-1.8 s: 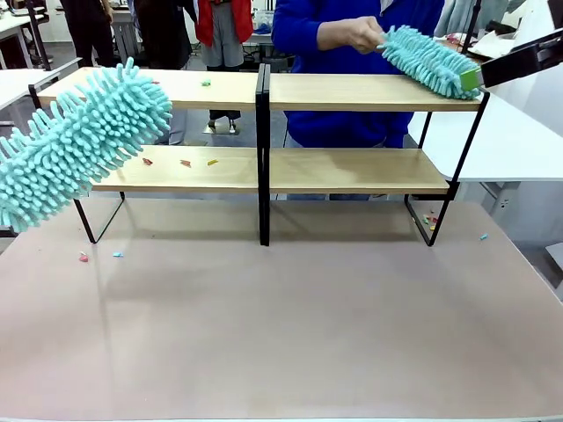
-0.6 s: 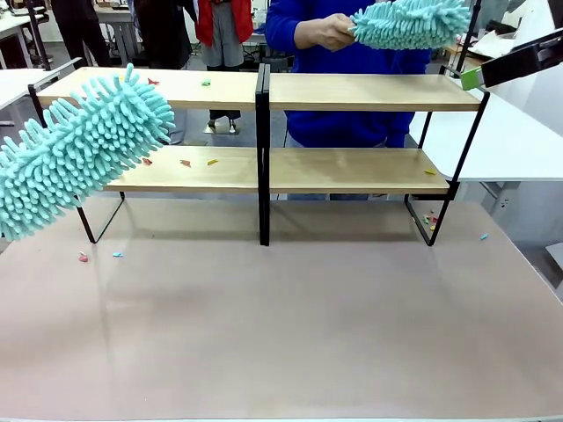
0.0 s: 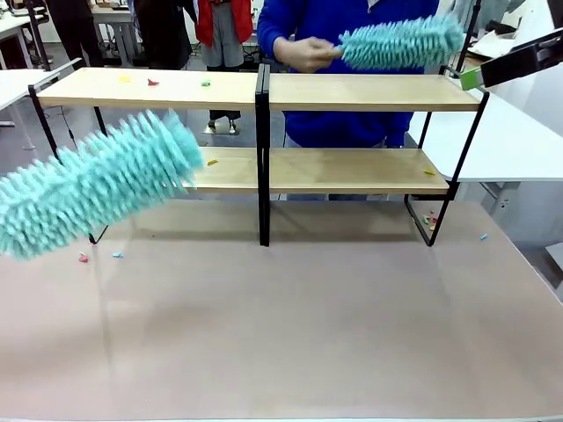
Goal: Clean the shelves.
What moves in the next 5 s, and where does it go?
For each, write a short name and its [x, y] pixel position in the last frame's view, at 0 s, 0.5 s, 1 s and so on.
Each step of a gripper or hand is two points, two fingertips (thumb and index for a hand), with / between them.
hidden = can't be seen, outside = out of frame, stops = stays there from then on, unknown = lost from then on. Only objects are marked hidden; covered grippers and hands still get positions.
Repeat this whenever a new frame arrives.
turquoise microfiber duster: [88, 187] [108, 194] [129, 200] [146, 193] [160, 164] [173, 172] [172, 177] [116, 178] [83, 183] [101, 168] [116, 184]
turquoise microfiber duster: [390, 45] hidden hidden hidden hidden hidden [294, 127] [319, 21] [251, 25] [198, 43] [149, 45]
red paper scrap: [153, 83] [153, 83] [153, 83] [153, 83] [153, 83] hidden hidden [153, 83] [153, 83] [146, 83] [105, 81]
green paper scrap: [206, 84] [206, 84] [206, 84] [206, 84] [206, 84] [206, 84] [206, 84] [206, 84] [206, 84] [168, 84] hidden
red paper scrap: hidden hidden hidden [147, 161] hidden hidden hidden hidden [67, 230] [67, 230] hidden
yellow paper scrap: [212, 162] hidden hidden hidden hidden hidden hidden hidden [100, 226] [100, 226] hidden
hand on the left: [340, 51]/[330, 58] outside outside outside outside outside [259, 93]/[257, 104] [283, 20]/[272, 30] [246, 3]/[236, 11] [214, 9]/[214, 19] [184, 14]/[193, 26]
robot's left gripper: outside outside [7, 282]/[7, 278] [85, 240]/[81, 239] [117, 202]/[112, 202] [160, 203]/[154, 204] [162, 210]/[156, 210] [118, 214]/[110, 214] [87, 212]/[78, 213] [100, 201]/[92, 202] [88, 208]/[81, 207]

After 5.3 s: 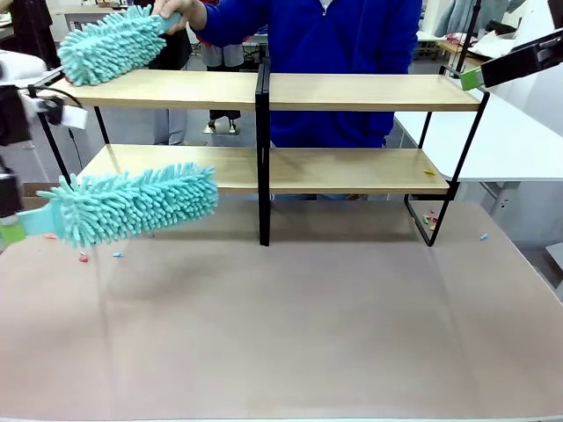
turquoise microfiber duster: [116, 209] [95, 141] hidden hidden hidden hidden hidden [88, 224] [102, 293] [112, 309] [121, 313]
turquoise microfiber duster: [120, 43] [104, 42] [113, 39] [139, 27] hidden hidden hidden hidden hidden hidden hidden
red paper scrap: [69, 80] hidden [106, 167] [106, 167] [106, 167] [106, 167] [106, 167] hidden [106, 167] stops
hand on the left: [163, 14]/[174, 25] [150, 15]/[159, 25] [157, 14]/[165, 25] [166, 11]/[176, 32] [191, 67]/[200, 84] [219, 137]/[227, 147] [242, 193]/[248, 198] [240, 194]/[245, 199] [231, 194]/[234, 199] [240, 193]/[245, 198] [250, 193]/[255, 198]
hand on the right: [350, 194]/[355, 198] [346, 194]/[352, 198] [345, 194]/[351, 198] [345, 194]/[351, 198] [348, 195]/[355, 198] [352, 196]/[359, 198] [353, 197]/[361, 199] [345, 195]/[353, 199] [328, 195]/[336, 199] [337, 195]/[344, 199] [350, 195]/[357, 199]
robot's left gripper: [26, 242]/[22, 240] outside outside outside outside outside outside outside outside outside outside
robot's right gripper: [510, 67]/[467, 82] [510, 67]/[467, 82] [510, 67]/[467, 82] [510, 67]/[467, 82] [510, 67]/[467, 82] [510, 67]/[467, 82] [510, 67]/[467, 82] [456, 138]/[433, 123] [493, 207]/[480, 161] [495, 263]/[475, 219] [499, 254]/[480, 208]

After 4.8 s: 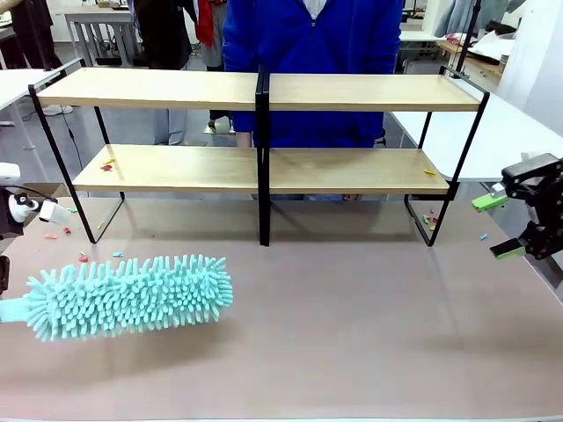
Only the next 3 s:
turquoise microfiber duster: [114, 300] [130, 332] stops
hand on the right: [343, 195]/[350, 199] [361, 195]/[368, 199] [369, 196]/[376, 199] [377, 196]/[384, 199] [369, 196]/[377, 200] [360, 196]/[367, 200] [359, 196]/[366, 200]
robot's left gripper: outside outside/[6, 308] [6, 239]/[5, 222] [16, 181]/[35, 188] [26, 193]/[40, 196] stops
robot's right gripper: [495, 260]/[475, 216] [499, 254]/[480, 208] [495, 245]/[484, 199] [498, 206]/[507, 148] [490, 211]/[496, 154] stops

